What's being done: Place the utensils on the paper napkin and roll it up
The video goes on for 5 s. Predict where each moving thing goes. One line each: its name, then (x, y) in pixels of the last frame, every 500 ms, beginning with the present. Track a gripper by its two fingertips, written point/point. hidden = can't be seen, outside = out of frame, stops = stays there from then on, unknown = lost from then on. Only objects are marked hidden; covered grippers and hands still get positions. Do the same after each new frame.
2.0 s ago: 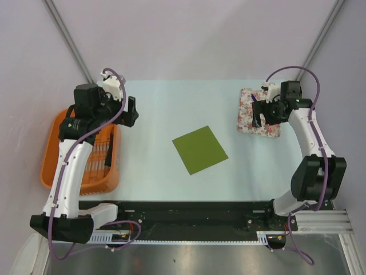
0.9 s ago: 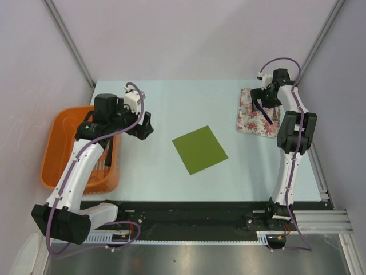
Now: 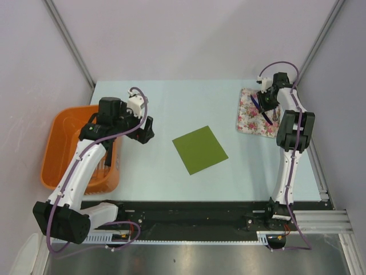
blue knife: (261, 110) (260, 113) (261, 111) (260, 111) (257, 112) (249, 116) (240, 120) (218, 132) (202, 139) (203, 143) (205, 145)
robot's left gripper: (137, 125)/(154, 134) (151, 125)/(166, 136) (163, 121)/(177, 129) (163, 121)/(175, 129) (163, 127)/(174, 135) (163, 140)/(173, 148) (167, 146)/(177, 154) (159, 142)/(173, 152) (148, 132)/(164, 138) stops
robot's right gripper: (260, 113)/(263, 112) (261, 115)/(261, 115) (262, 112)/(262, 112) (261, 115)/(261, 115) (258, 114)/(258, 114) (251, 118)/(251, 118) (243, 122)/(243, 122) (221, 132)/(221, 132) (202, 140)/(202, 140) (202, 145)/(202, 145) (203, 147)/(203, 147)

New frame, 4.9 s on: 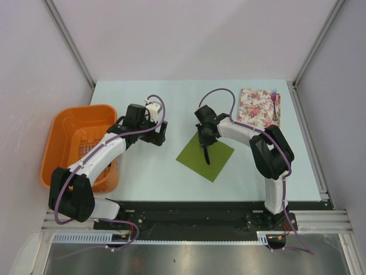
iridescent purple fork: (274, 105) (274, 105) (274, 105) (274, 105) (274, 105) (274, 105) (273, 106) (264, 105) (232, 112) (201, 146) (201, 146)
robot's left gripper: (147, 133)/(164, 139) (153, 138)/(168, 145) (163, 144)/(176, 152) (163, 141)/(176, 149) (163, 142)/(176, 150) (163, 142)/(176, 150) (162, 140)/(176, 148) (162, 138)/(175, 146) (146, 124)/(162, 129) (143, 128)/(160, 132) (143, 128)/(160, 132)
robot's right gripper: (203, 146)/(203, 146) (202, 143)/(206, 143) (244, 117)/(256, 118) (273, 106)/(279, 108) (270, 106)/(276, 107) (273, 104)/(276, 105) (272, 106)/(275, 106) (270, 109)/(270, 109) (223, 116)/(223, 116) (200, 147)/(200, 147) (202, 145)/(202, 145)

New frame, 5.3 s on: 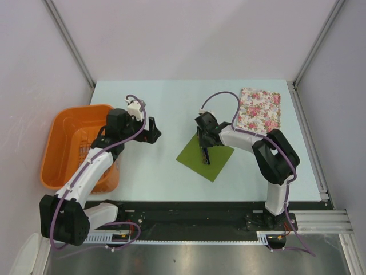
robot's left gripper: (144, 129)/(160, 133) (145, 130)/(161, 135) (161, 144)/(172, 160) (201, 175)/(202, 191) (214, 175)/(214, 187) (213, 172)/(214, 179) (211, 178)/(211, 178) (210, 171)/(210, 171) (210, 158)/(210, 158) (207, 155)/(207, 155) (206, 153)/(207, 154)
robot's right gripper: (203, 145)/(203, 145) (198, 144)/(204, 144) (211, 122)/(222, 121) (222, 143)/(229, 144) (230, 147)/(236, 150) (231, 147)/(237, 150) (231, 148)/(237, 150) (228, 149)/(233, 152) (226, 153)/(230, 155) (221, 159)/(223, 160) (215, 163)/(216, 163)

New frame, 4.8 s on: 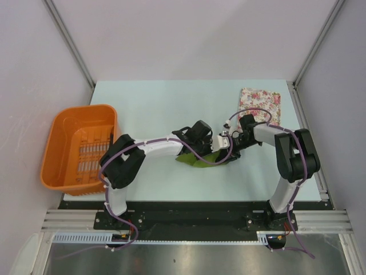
robot's left gripper: (207, 155)/(207, 155) (199, 143)/(204, 150) (193, 157)/(199, 163) (195, 159)/(196, 160) (194, 160)/(195, 161) (198, 160)/(200, 161) (197, 165)/(199, 166) (196, 166)/(197, 167) stops

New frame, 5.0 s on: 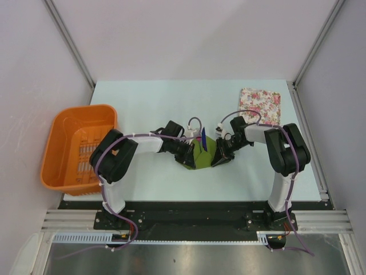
robot's left gripper: (194, 167)/(195, 167) (199, 166)/(200, 166) (200, 168)/(202, 168) (194, 168)/(195, 168) (194, 163)/(195, 163) (207, 153)/(208, 153) stops
robot's right gripper: (211, 165)/(212, 165) (212, 166)/(212, 167) (212, 166)/(212, 167) (212, 166)/(212, 167) (211, 166)/(212, 167) (211, 166)/(211, 167) (211, 166)/(211, 167) (208, 160)/(209, 161) (208, 160)/(209, 160) (210, 157)/(210, 157) (209, 157)/(211, 157)

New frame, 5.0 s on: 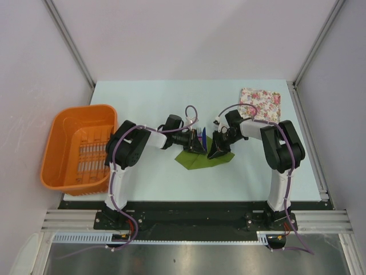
green paper napkin: (205, 152) (205, 152) (203, 152) (202, 152) (199, 153) (197, 153) stops
robot's left gripper: (205, 153)/(206, 153) (205, 153)/(205, 153) (205, 153)/(205, 153) (205, 153)/(205, 153) (205, 153)/(206, 153) (205, 153)/(206, 153) (199, 153)/(200, 152) (195, 160)/(196, 160) (196, 160)/(196, 160) (195, 160)/(196, 160) (183, 148)/(186, 148)
robot's right gripper: (209, 157)/(210, 158) (224, 144)/(233, 148) (226, 152)/(235, 157) (217, 152)/(220, 156) (216, 154)/(217, 155) (208, 154)/(208, 154) (206, 153)/(206, 153) (202, 153)/(202, 153) (200, 155)/(200, 155) (197, 156)/(198, 157) (192, 152)/(198, 158)

